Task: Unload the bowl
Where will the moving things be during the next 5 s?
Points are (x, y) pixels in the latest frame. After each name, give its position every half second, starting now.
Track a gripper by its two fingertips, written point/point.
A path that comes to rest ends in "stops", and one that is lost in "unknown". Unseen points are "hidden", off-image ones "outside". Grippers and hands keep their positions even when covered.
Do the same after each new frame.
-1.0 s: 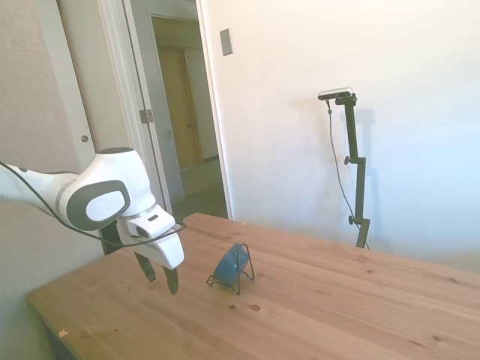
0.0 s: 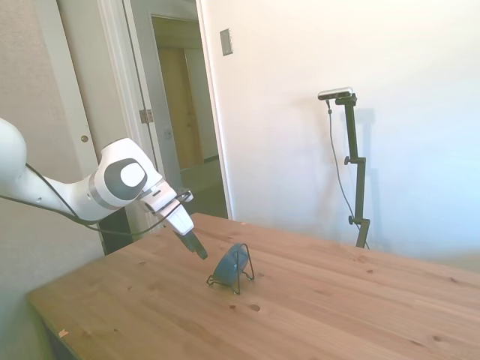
blue bowl: (231, 265) (231, 265) (231, 265) (231, 265) (231, 265) (230, 263) (229, 263) (223, 269) (217, 277) (211, 284) (257, 304)
gripper: (205, 255)/(194, 249) (220, 257)/(210, 250) (229, 262)/(220, 256) (235, 267)/(225, 260) (233, 269)/(226, 264) (230, 268)/(228, 266) (230, 268)/(229, 268) (212, 257)/(212, 257) (196, 257)/(196, 257) (231, 298)/(231, 298) (269, 317)/(269, 317)

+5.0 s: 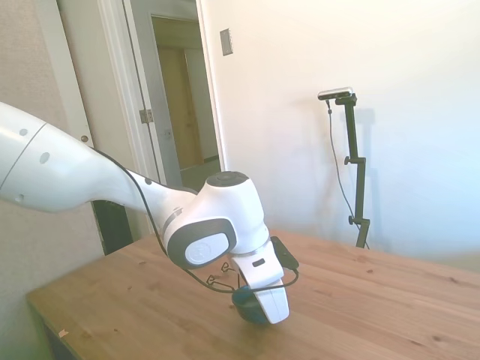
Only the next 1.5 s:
blue bowl: (257, 304) (267, 309) stops
gripper: (269, 317)/(269, 317) (280, 324)/(280, 324) (280, 322)/(278, 317) (242, 280)/(232, 270)

